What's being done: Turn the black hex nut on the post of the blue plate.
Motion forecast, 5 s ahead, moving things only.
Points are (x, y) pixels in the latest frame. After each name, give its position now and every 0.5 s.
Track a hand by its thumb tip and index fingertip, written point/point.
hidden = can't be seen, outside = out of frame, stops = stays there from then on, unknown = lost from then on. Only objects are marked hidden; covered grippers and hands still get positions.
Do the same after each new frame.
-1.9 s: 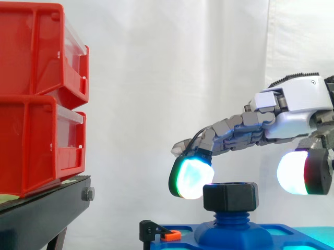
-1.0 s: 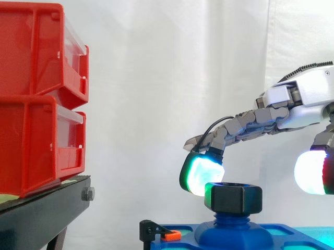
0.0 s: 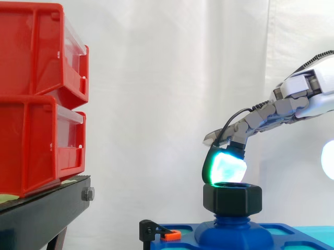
robot hand with glowing fingertips: (331, 176)/(223, 184) (333, 167)/(244, 176) (316, 164)/(232, 168) (287, 166)/(198, 159) (258, 167)/(164, 151) (259, 183)/(169, 166) (261, 198)/(173, 181) (262, 208)/(176, 190) (264, 209)/(178, 192) (266, 210)/(182, 193) (271, 201)/(184, 193)

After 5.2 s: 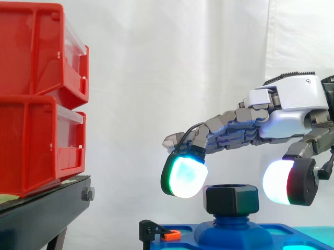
robot hand with glowing fingertips: (273, 196)/(185, 193) (283, 194)/(189, 194) (293, 193)/(194, 195) (303, 191)/(199, 196) (314, 187)/(208, 195) (329, 179)/(218, 189) (331, 179)/(238, 190) (333, 179)/(257, 192) (333, 163)/(264, 177) (333, 125)/(252, 135) (315, 120)/(222, 115)

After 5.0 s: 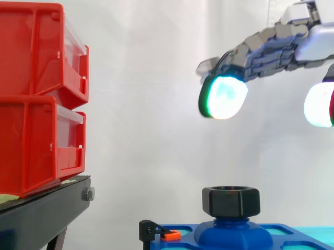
robot hand with glowing fingertips: (315, 120)/(222, 115) (283, 173)/(187, 160) (272, 199)/(179, 184) (267, 218)/(177, 203) (263, 223)/(175, 208) (260, 220)/(174, 207) (264, 220)/(179, 208) (264, 214)/(182, 207) (273, 205)/(185, 207) (279, 193)/(190, 203) (288, 193)/(195, 205)

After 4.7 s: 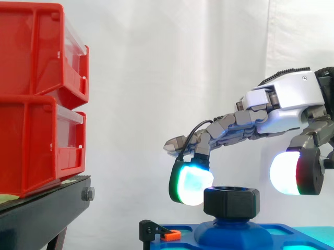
robot hand with glowing fingertips: (281, 188)/(192, 201) (292, 197)/(197, 208) (305, 190)/(210, 204) (315, 180)/(221, 196) (326, 171)/(233, 190) (333, 161)/(247, 184) (333, 152)/(251, 174) (307, 105)/(219, 123) (287, 119)/(196, 122) (279, 144)/(190, 137) (275, 166)/(189, 156)

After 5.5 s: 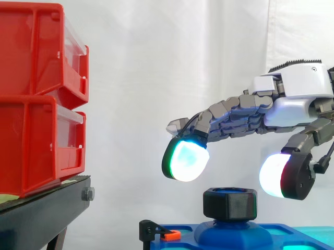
robot hand with glowing fingertips: (270, 190)/(185, 177) (269, 201)/(182, 184) (268, 212)/(178, 191) (267, 221)/(175, 197) (266, 221)/(174, 195) (266, 219)/(174, 194) (266, 218)/(176, 195) (267, 218)/(180, 199) (268, 218)/(183, 201) (270, 217)/(185, 201) (274, 214)/(187, 203)

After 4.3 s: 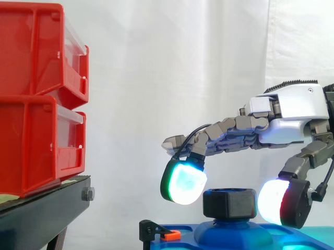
robot hand with glowing fingertips: (268, 218)/(184, 201) (273, 215)/(186, 202) (277, 213)/(189, 204) (284, 212)/(195, 208) (291, 209)/(205, 209) (295, 201)/(212, 203) (306, 198)/(222, 203) (318, 198)/(232, 204) (327, 194)/(241, 203) (333, 186)/(255, 198) (333, 161)/(271, 177)

